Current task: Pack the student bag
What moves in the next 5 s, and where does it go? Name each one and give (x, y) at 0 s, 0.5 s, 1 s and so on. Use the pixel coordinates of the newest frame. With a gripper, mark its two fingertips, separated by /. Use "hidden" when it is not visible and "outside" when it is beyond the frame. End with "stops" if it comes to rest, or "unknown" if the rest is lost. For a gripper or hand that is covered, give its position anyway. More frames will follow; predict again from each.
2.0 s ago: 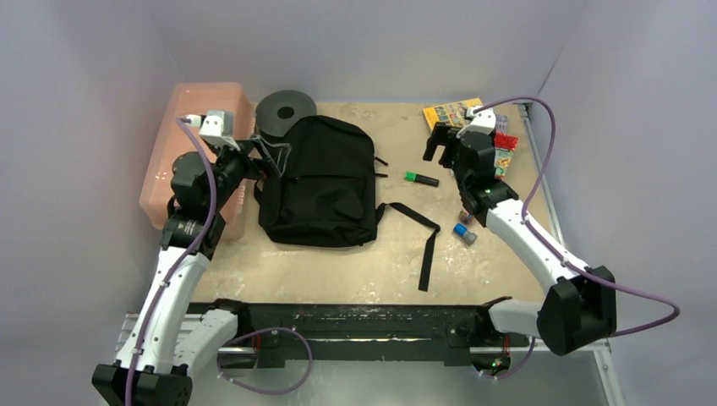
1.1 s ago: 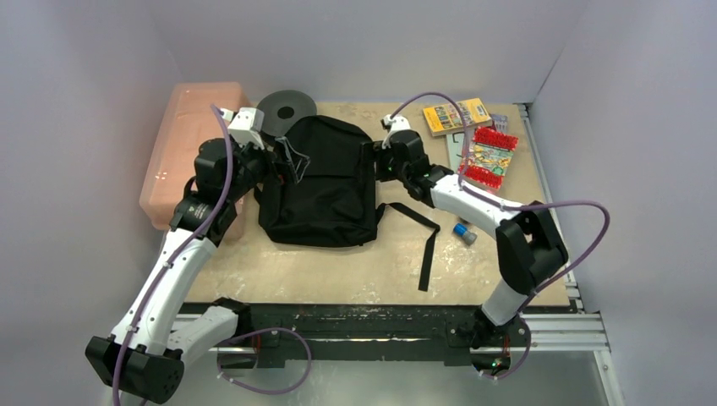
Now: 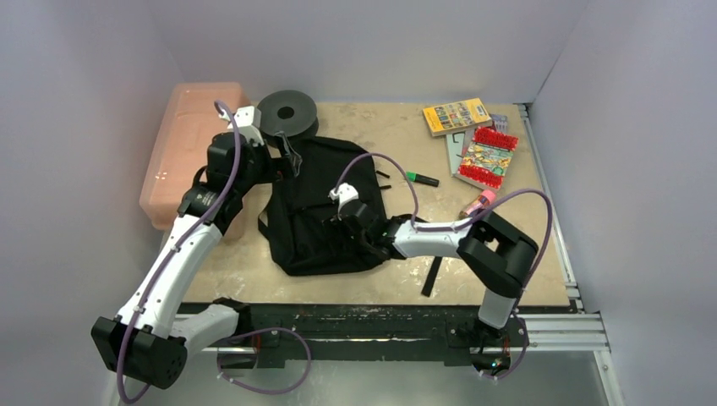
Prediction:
black backpack: (326, 207) (332, 223) stops
robot's left gripper: (267, 161)/(299, 158) (263, 228)/(290, 216) (240, 253)/(266, 236) (246, 257)/(272, 240) (249, 243)/(276, 227) (246, 247)/(272, 230) (244, 249)/(271, 232) (248, 245)/(274, 228) (275, 247)/(295, 231) (293, 242)/(294, 242) (288, 241)/(289, 241)
robot's right gripper: (328, 241)/(350, 228) (316, 234)/(339, 218) (285, 238)/(303, 218) (283, 242)/(296, 221) (297, 229)/(309, 206) (288, 230)/(292, 209) (288, 232)/(291, 215) (293, 223)/(293, 223) (299, 210)/(299, 210) (310, 220)/(310, 220) (369, 208)/(369, 208)

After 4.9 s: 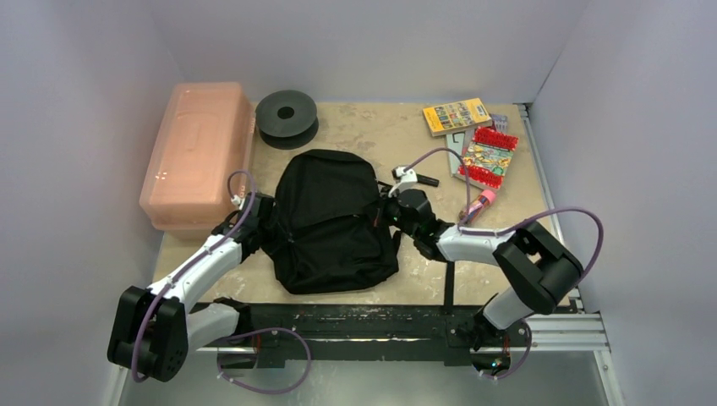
black backpack: (332, 223) (330, 226) (329, 227) (329, 227) (327, 232) (325, 238) (322, 238) stops
robot's left gripper: (289, 241)/(289, 241) (280, 236)/(289, 231) (293, 225)/(308, 219) (296, 237)/(312, 229) (302, 249)/(314, 239) (313, 244)/(322, 229) (313, 232)/(313, 232) (313, 229)/(313, 229) (299, 236)/(314, 223) stops
robot's right gripper: (364, 207)/(364, 207) (366, 199)/(389, 193) (345, 234)/(359, 215) (332, 241)/(338, 219) (332, 231)/(332, 231) (332, 236)/(332, 235) (332, 239)/(337, 227) (334, 228)/(341, 214) (333, 221)/(333, 221) stops

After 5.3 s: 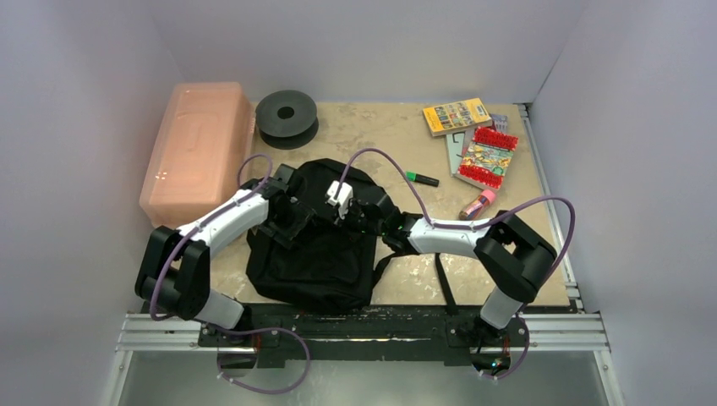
black backpack: (317, 238) (317, 238) (318, 238) (322, 238) (326, 238) (327, 238) (329, 238) stops
robot's left gripper: (299, 245)/(311, 227) (302, 247)/(305, 244) (305, 229)/(305, 229) (313, 225)/(313, 225) (315, 225)/(315, 225) (316, 226)/(316, 226) (316, 225)/(316, 225) (320, 226)/(320, 226) stops
robot's right gripper: (332, 226)/(332, 226) (333, 228)/(333, 228) (333, 226)/(333, 226) (328, 222)/(332, 218) (329, 211)/(341, 204) (334, 229)/(335, 229) (374, 171)/(397, 181) (413, 177)/(432, 199) (420, 167)/(435, 190) (425, 171)/(431, 182) (428, 173)/(431, 177)

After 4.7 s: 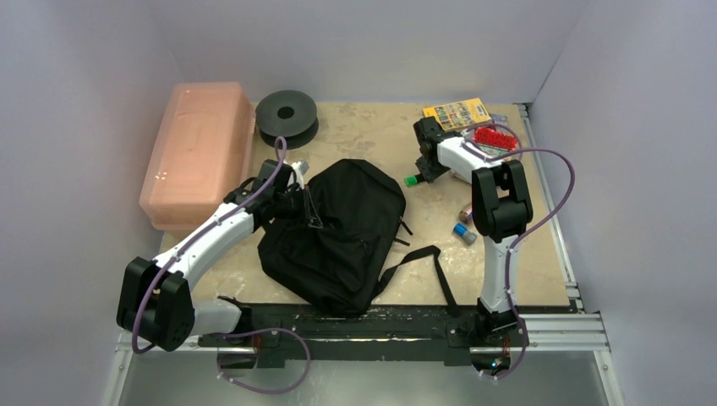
black highlighter with green cap: (421, 177) (423, 179) (426, 183) (427, 184) (427, 184) (424, 184) (371, 183) (338, 201) hidden hidden hidden
robot's right gripper: (426, 174)/(429, 179) (431, 174)/(433, 177) (424, 164)/(436, 174) (417, 174)/(437, 190) (421, 181)/(430, 189) (428, 186)/(431, 188) (350, 179)/(355, 179) (334, 221)/(338, 220) (336, 247)/(338, 246) (334, 248)/(340, 243) (343, 211)/(358, 205)

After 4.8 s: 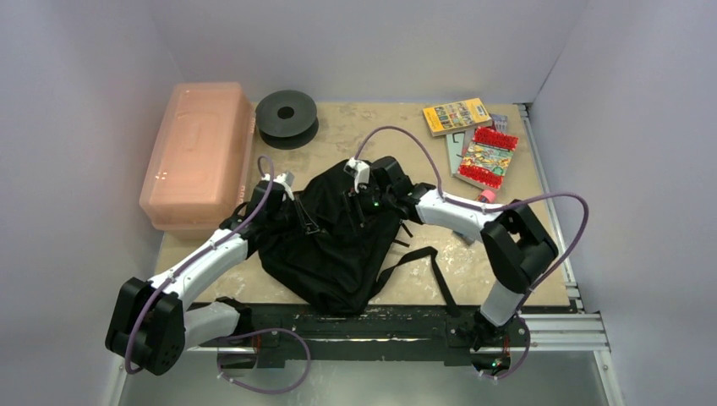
pencil tube with pink cap: (477, 206) (477, 206) (477, 206) (482, 203) (396, 179) (361, 188) (348, 208) (335, 227) hidden hidden (335, 232)
robot's right gripper: (334, 231)/(346, 224) (424, 180)/(442, 190) (466, 206)/(484, 223) (470, 206)/(482, 217) (396, 170)/(408, 171) (336, 228)/(343, 226) (342, 235)/(350, 229) (338, 246)/(345, 235) (337, 244)/(343, 229) (358, 226)/(363, 210) (360, 232)/(358, 216)

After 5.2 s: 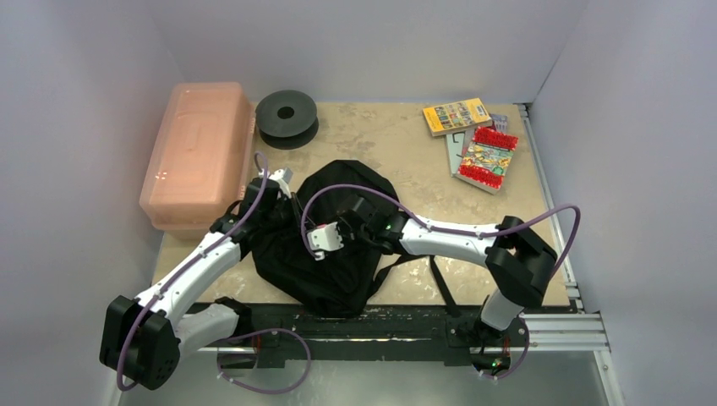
robot's right gripper: (349, 235)/(345, 219) (341, 243)/(340, 209) (336, 210)/(355, 198) (342, 225)/(351, 227) (333, 237)/(336, 237) (341, 222)/(351, 222) (425, 198)/(448, 218) (462, 215)/(477, 244) (461, 216)/(473, 245) (467, 214)/(477, 243) (457, 214)/(470, 242)

